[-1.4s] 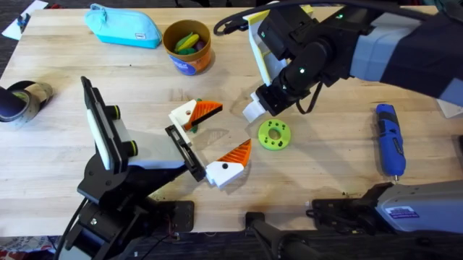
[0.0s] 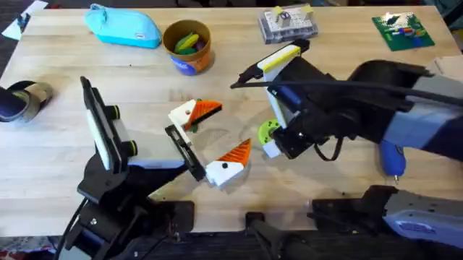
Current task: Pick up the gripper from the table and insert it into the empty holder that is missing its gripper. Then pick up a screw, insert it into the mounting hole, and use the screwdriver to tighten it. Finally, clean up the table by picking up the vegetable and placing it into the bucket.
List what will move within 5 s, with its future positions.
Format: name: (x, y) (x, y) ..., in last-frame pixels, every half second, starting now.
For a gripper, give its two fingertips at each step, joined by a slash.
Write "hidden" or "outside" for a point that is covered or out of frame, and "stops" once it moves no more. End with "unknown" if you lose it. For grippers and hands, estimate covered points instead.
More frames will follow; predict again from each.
robot's right gripper: (274, 147)/(286, 139) (276, 149)/(284, 144) (279, 145)/(279, 145) (281, 129)/(281, 129) (268, 87)/(268, 87) (207, 97)/(207, 97) (192, 108)/(192, 108) stops

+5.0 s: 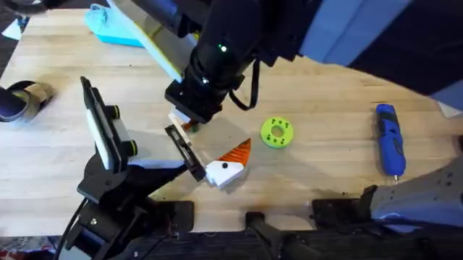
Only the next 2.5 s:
robot's right gripper: (189, 109)/(189, 109) (187, 111)/(187, 111) (188, 111)/(188, 111) (188, 111)/(188, 110) (178, 121)/(202, 87) (201, 95)/(232, 59)

